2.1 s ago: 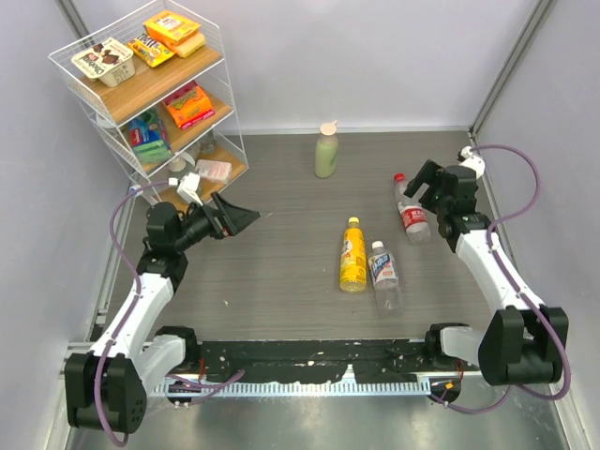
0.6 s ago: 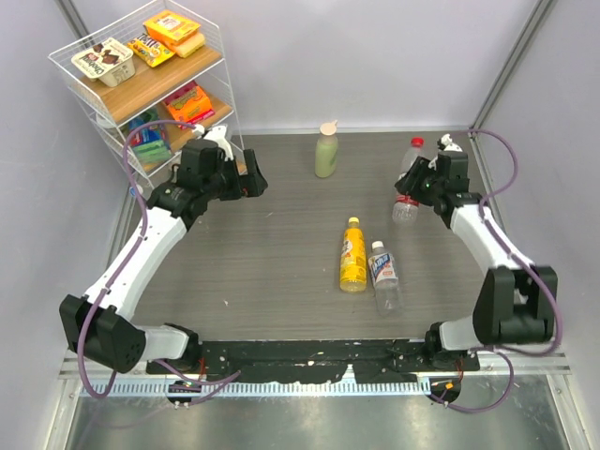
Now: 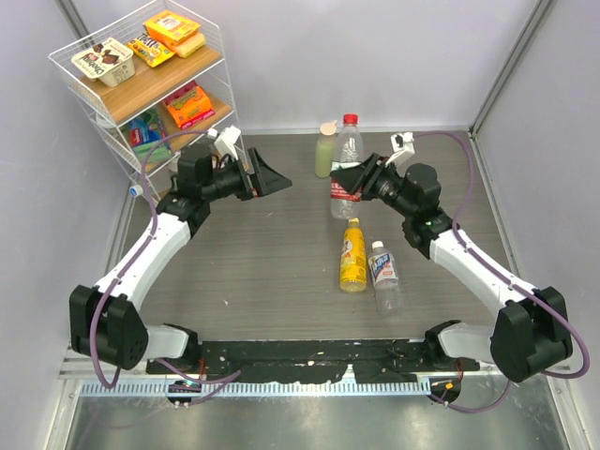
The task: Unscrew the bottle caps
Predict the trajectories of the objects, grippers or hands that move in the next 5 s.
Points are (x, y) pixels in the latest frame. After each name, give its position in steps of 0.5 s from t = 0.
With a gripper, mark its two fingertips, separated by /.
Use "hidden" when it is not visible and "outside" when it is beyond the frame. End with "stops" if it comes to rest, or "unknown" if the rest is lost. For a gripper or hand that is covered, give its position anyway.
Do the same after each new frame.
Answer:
clear bottle with red label: (347, 171) (344, 169) (346, 168) (337, 178) (322, 191) (308, 205) (293, 219) (293, 223) (293, 223) (294, 225) (296, 230)
red bottle cap: (351, 119) (355, 117) (360, 116) (353, 128) (342, 146) (330, 164) (319, 182) (321, 187) (322, 188) (324, 188) (329, 190)
robot's left gripper: (272, 186)/(290, 181) (317, 199)/(329, 200) (338, 202)/(347, 202) (342, 204)/(348, 205) (318, 204)/(330, 209) (282, 221)/(298, 229) (267, 244)/(282, 253) (268, 248)/(282, 258) (269, 249)/(282, 259) (270, 242)/(292, 257) (295, 229)/(315, 240)
robot's right gripper: (334, 173)/(343, 174) (328, 167)/(334, 170) (329, 166)/(334, 170) (329, 165)/(336, 172) (331, 168)/(345, 175) (358, 165)/(372, 172) (338, 175)/(345, 181) (318, 184)/(326, 189) (315, 183)/(319, 187) (318, 185)/(322, 187) (324, 189)/(328, 190)

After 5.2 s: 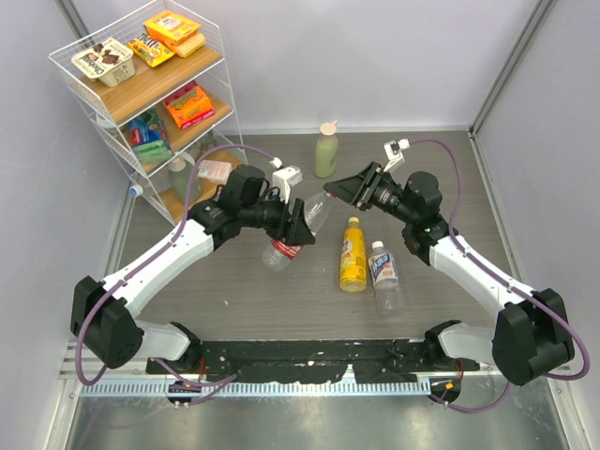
clear bottle with red label: (296, 233) (297, 236) (299, 246) (293, 248) (276, 241) (257, 235) (252, 239) (251, 240) (254, 242) (258, 246) (262, 251)
red bottle cap: (331, 191) (331, 193) (337, 200) (333, 204) (315, 199) (292, 192) (285, 197) (285, 198) (289, 201) (294, 206) (297, 213)
robot's left gripper: (301, 231)/(314, 239) (304, 236)/(315, 243) (311, 249)/(314, 259) (307, 249)/(311, 259) (278, 240)/(290, 251) (253, 227)/(268, 237) (251, 237)/(266, 247) (249, 234)/(264, 245) (251, 236)/(267, 247) (257, 241)/(271, 254) (256, 243)/(270, 256)
robot's right gripper: (325, 187)/(329, 188) (326, 189)/(329, 189) (334, 203)/(333, 196) (334, 208)/(335, 191) (330, 188)/(345, 183) (320, 192)/(335, 195) (317, 193)/(332, 197) (319, 188)/(334, 191) (321, 189)/(337, 191) (324, 201)/(339, 203) (318, 201)/(331, 205)

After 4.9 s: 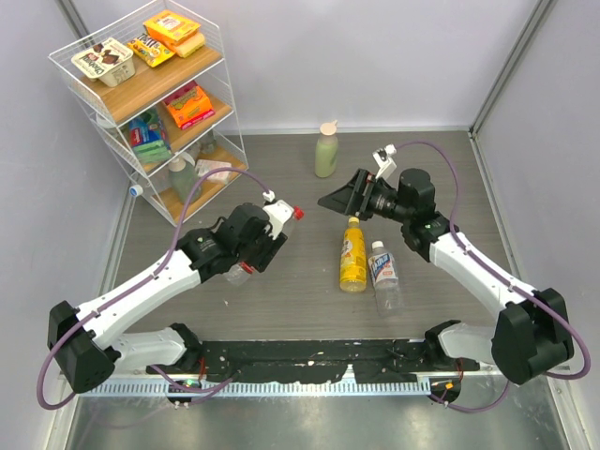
clear bottle with red label: (262, 251) (262, 252) (262, 253) (262, 253) (263, 252) (267, 250) (282, 256) (294, 265) (293, 264) (277, 258) (266, 257)
red bottle cap: (297, 213) (298, 215) (298, 216) (298, 216) (299, 215) (305, 209) (313, 210) (321, 215) (319, 215) (307, 213) (299, 215)
robot's left gripper: (256, 244)/(271, 256) (256, 245)/(271, 257) (256, 245)/(270, 258) (255, 245)/(269, 258) (256, 243)/(271, 256) (267, 241)/(281, 254) (289, 256)/(299, 270) (307, 271)/(312, 285) (301, 260)/(309, 274) (278, 253)/(289, 266) (261, 251)/(273, 264)
robot's right gripper: (319, 202)/(333, 206) (300, 206)/(309, 210) (296, 207)/(303, 212) (293, 213)/(297, 215) (294, 210)/(298, 212) (301, 204)/(304, 203) (311, 211)/(312, 205) (323, 224)/(322, 214) (320, 229)/(320, 203) (315, 196)/(330, 187) (301, 200)/(316, 198)

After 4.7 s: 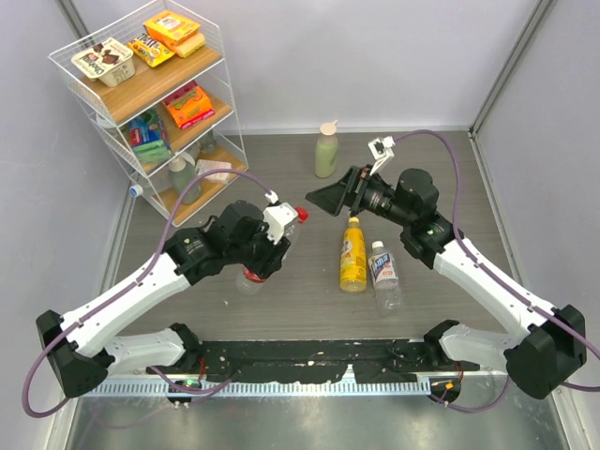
clear bottle with red label: (268, 257) (264, 256) (262, 256) (262, 257) (267, 263) (278, 280) (285, 291) (281, 284) (277, 278) (268, 266) (243, 243)
red bottle cap: (301, 214) (297, 216) (295, 217) (295, 219) (300, 224) (311, 237) (321, 245) (324, 232) (326, 219) (326, 209) (312, 218)
robot's left gripper: (268, 252)/(280, 265) (259, 250)/(272, 263) (260, 251)/(273, 263) (259, 250)/(272, 262) (268, 256)/(279, 269) (285, 277)/(291, 293) (294, 293)/(296, 307) (294, 292)/(297, 307) (290, 288)/(294, 302) (268, 265)/(279, 277) (237, 242)/(253, 250)
robot's right gripper: (307, 196)/(323, 192) (292, 204)/(304, 203) (287, 213)/(295, 211) (289, 213)/(295, 212) (294, 219)/(298, 214) (310, 241)/(310, 231) (317, 251)/(315, 239) (319, 249)/(318, 236) (322, 228)/(325, 217) (320, 210)/(328, 204) (308, 216)/(317, 212)

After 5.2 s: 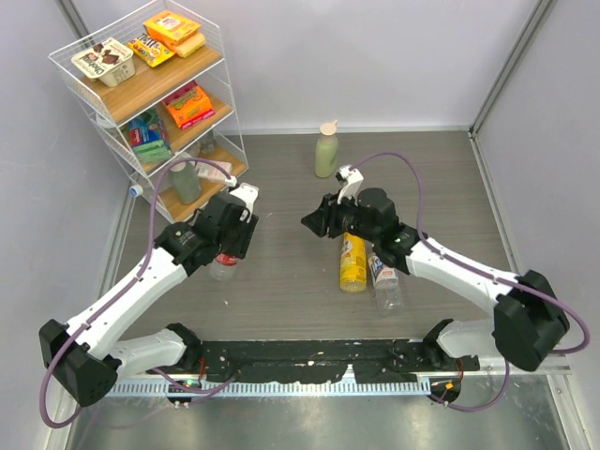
clear bottle with red label: (235, 236) (241, 232) (247, 228) (251, 227) (259, 233) (270, 244) (274, 247) (274, 248) (275, 250) (280, 250) (292, 242)
red bottle cap: (307, 221) (308, 230) (309, 238) (309, 244) stops
robot's left gripper: (229, 237)/(245, 243) (240, 219)/(256, 226) (245, 224)/(260, 232) (249, 226)/(263, 235) (257, 232)/(270, 242) (274, 245)/(284, 257) (277, 248)/(286, 260) (278, 249)/(286, 262) (279, 251)/(287, 262) (262, 236)/(284, 260) (242, 225)/(271, 246)
robot's right gripper: (303, 221)/(312, 217) (300, 232)/(309, 230) (299, 241)/(322, 235) (295, 235)/(320, 226) (295, 236)/(311, 217) (289, 230)/(295, 211) (288, 222)/(291, 207) (284, 217)/(286, 207) (285, 213)/(286, 207) (285, 214)/(289, 209) (295, 208)/(302, 203)

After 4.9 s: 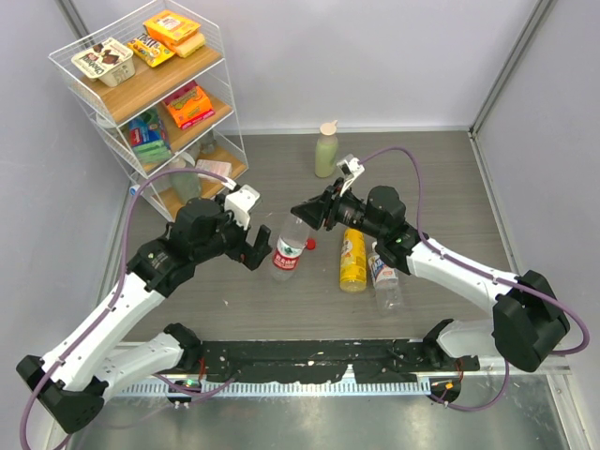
clear bottle with red label: (292, 244) (292, 229) (292, 213) (293, 200) stops
robot's right gripper: (293, 209)/(300, 204) (296, 190)/(305, 184) (288, 180)/(298, 173) (281, 174)/(292, 168) (287, 173)/(298, 168) (286, 176)/(301, 170) (280, 178)/(311, 167) (292, 167)/(325, 158) (318, 174)/(354, 170) (345, 190)/(377, 192) (345, 217)/(371, 220)

